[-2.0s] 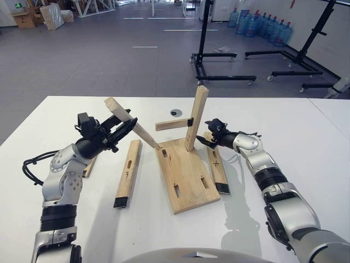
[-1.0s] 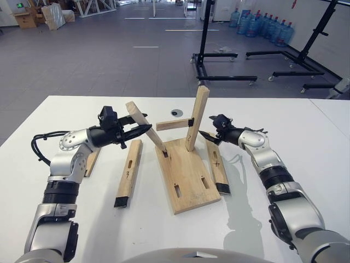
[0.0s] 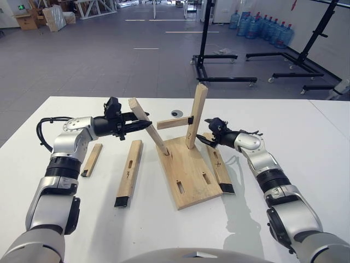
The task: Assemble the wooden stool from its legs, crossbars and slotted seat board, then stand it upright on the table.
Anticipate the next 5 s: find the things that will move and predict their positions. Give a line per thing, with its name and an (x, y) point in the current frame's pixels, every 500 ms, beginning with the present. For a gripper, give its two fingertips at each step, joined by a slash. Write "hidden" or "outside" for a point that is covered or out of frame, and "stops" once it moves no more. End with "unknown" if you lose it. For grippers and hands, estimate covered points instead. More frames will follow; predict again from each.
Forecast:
wooden leg marked 1: (151, 129) (156, 127) (157, 127) (158, 127) (160, 127) (162, 127) (162, 127) (162, 127) (162, 127) (161, 127) (158, 128)
wooden leg marked 2: (196, 118) (200, 119) (200, 119) (200, 120) (202, 121) (204, 121) (205, 121) (204, 121) (204, 121) (203, 122) (201, 122)
short wooden crossbar: (175, 123) (178, 123) (178, 124) (179, 125) (180, 125) (182, 125) (183, 125) (183, 126) (182, 126) (181, 127) (178, 127)
left gripper: (149, 114)/(152, 123) (156, 113)/(158, 123) (158, 113)/(160, 121) (159, 113)/(162, 121) (162, 114)/(164, 122) (163, 113)/(165, 122) (164, 113)/(166, 122) (164, 114)/(166, 122) (164, 114)/(166, 122) (162, 115)/(164, 123) (159, 115)/(161, 123)
right gripper: (196, 135)/(205, 120) (198, 138)/(207, 124) (197, 140)/(206, 126) (197, 141)/(206, 126) (205, 104)/(222, 87) (175, 90)/(190, 69) (165, 108)/(171, 88) (183, 102)/(192, 89) (198, 87)/(212, 84) (199, 88)/(217, 88) (181, 110)/(199, 104)

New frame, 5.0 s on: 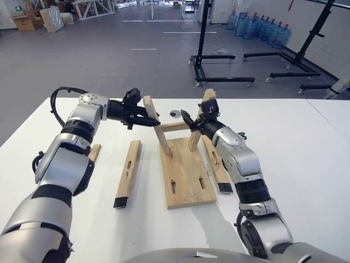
wooden leg marked 1: (158, 128) (159, 127) (159, 126) (159, 126) (157, 126) (159, 120) stops
short wooden crossbar: (92, 160) (92, 160) (92, 160) (92, 160) (92, 160) (91, 160) (90, 160) (91, 160) (91, 160) (94, 161) (104, 151)
left gripper: (159, 115)/(161, 123) (160, 114)/(161, 123) (160, 114)/(162, 122) (160, 113)/(162, 122) (157, 114)/(159, 122) (153, 116)/(157, 128) (106, 98)/(118, 114) (84, 144)/(106, 144) (80, 159)/(102, 159) (87, 163)/(102, 163) (98, 154)/(108, 153)
right gripper: (181, 110)/(199, 104) (193, 94)/(210, 90) (204, 79)/(221, 75) (205, 74)/(220, 71) (193, 82)/(209, 79) (203, 76)/(219, 77) (230, 51)/(247, 53) (220, 58)/(240, 57) (206, 91)/(230, 86) (200, 99)/(224, 94) (197, 98)/(219, 93)

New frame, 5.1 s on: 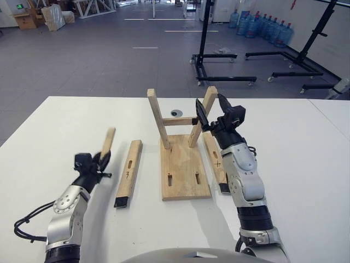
short wooden crossbar: (106, 148) (161, 118) (171, 117) (171, 116) (202, 134) (222, 142) (222, 141) (222, 141) (221, 140) (221, 139) (224, 138)
left gripper: (100, 152)/(110, 150) (152, 120)/(161, 127) (161, 119)/(170, 127) (161, 119)/(170, 127) (141, 125)/(155, 132) (131, 127)/(147, 132) stops
right gripper: (197, 98)/(218, 93) (170, 112)/(180, 107) (174, 101)/(182, 103) (175, 100)/(182, 102) (205, 120)/(212, 122) (223, 129)/(231, 131) (223, 128)/(232, 130) (223, 128)/(232, 130) (221, 128)/(231, 130) (220, 128)/(230, 129) (220, 134)/(230, 135)

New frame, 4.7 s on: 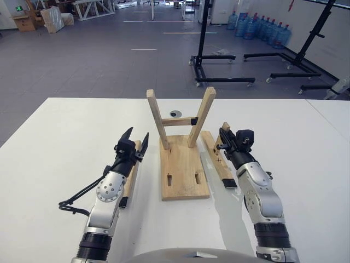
short wooden crossbar: (221, 139) (224, 138) (221, 139) (222, 139) (222, 139) (222, 140) (223, 140) (221, 140) (219, 141) (236, 120) (265, 86)
wooden leg marked 4: (218, 158) (219, 158) (219, 158) (219, 158) (219, 159) (218, 159) (219, 158) (218, 158) (218, 158) (223, 134) (232, 92)
left gripper: (133, 127)/(148, 132) (131, 126)/(146, 131) (130, 122)/(146, 127) (132, 122)/(147, 127) (135, 124)/(150, 129) (135, 126)/(150, 131) (136, 131)/(151, 136) (136, 138)/(151, 143) (137, 141)/(153, 145) (139, 137)/(153, 141) (142, 128)/(153, 133)
right gripper: (220, 128)/(230, 129) (220, 134)/(231, 135) (221, 118)/(233, 118) (226, 95)/(239, 95) (223, 90)/(237, 90) (219, 102)/(231, 101) (226, 122)/(239, 122) (225, 155)/(239, 154) (215, 164)/(230, 161) (217, 146)/(230, 143) (226, 110)/(238, 110)

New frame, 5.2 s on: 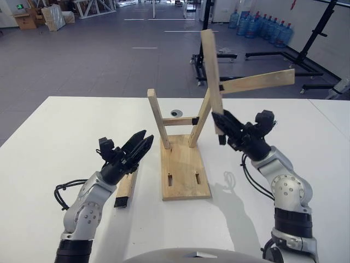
wooden leg marked 2: (202, 118) (201, 118) (201, 118) (201, 118) (201, 118) (202, 118) (201, 118) (198, 117) (196, 115) stops
short wooden crossbar: (180, 121) (180, 121) (180, 121) (180, 121) (180, 121) (180, 121) (179, 121) (177, 120) (175, 120) stops
short wooden crossbar: (256, 82) (212, 117) (192, 135) (187, 138) (168, 126) (173, 127) (181, 140) (188, 147) (195, 155) (199, 159) (199, 159)
wooden leg marked 4: (214, 89) (177, 130) (161, 151) (159, 156) (140, 144) (144, 138) (156, 149) (161, 155) (167, 162) (170, 165) (170, 165)
left gripper: (146, 130)/(153, 135) (147, 134)/(155, 138) (153, 134)/(154, 139) (154, 135)/(152, 140) (133, 122)/(134, 127) (140, 117)/(143, 122) (153, 127)/(157, 133) (156, 141)/(162, 151) (159, 155)/(167, 169) (145, 159)/(159, 168) (114, 152)/(137, 151)
right gripper: (212, 112)/(223, 110) (184, 153)/(191, 142) (171, 173)/(178, 158) (169, 176)/(175, 161) (185, 172)/(190, 158) (211, 151)/(218, 139) (208, 153)/(214, 141) (209, 155)/(214, 143) (209, 157)/(214, 145) (210, 159)/(216, 148) (211, 160)/(220, 151)

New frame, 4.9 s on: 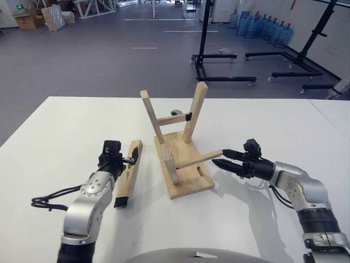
wooden leg marked 3: (129, 172) (129, 172) (129, 172) (86, 112) (156, 110) (177, 119) (179, 121) (193, 121) (210, 126) (223, 135) (230, 141)
left gripper: (114, 148)/(137, 147) (117, 168)/(139, 167) (121, 170)/(136, 172) (75, 115)/(96, 113) (144, 115)/(157, 123) (164, 124)/(175, 134) (167, 127)/(176, 138) (160, 119)/(169, 131) (151, 115)/(161, 126) (143, 117)/(155, 126) (139, 118)/(151, 127)
right gripper: (212, 160)/(220, 151) (207, 159)/(218, 152) (205, 160)/(216, 152) (211, 149)/(220, 142) (202, 103)/(209, 103) (187, 102)/(186, 98) (181, 105)/(176, 100) (193, 105)/(193, 100) (210, 114)/(210, 108) (222, 128)/(221, 120) (229, 137)/(227, 127)

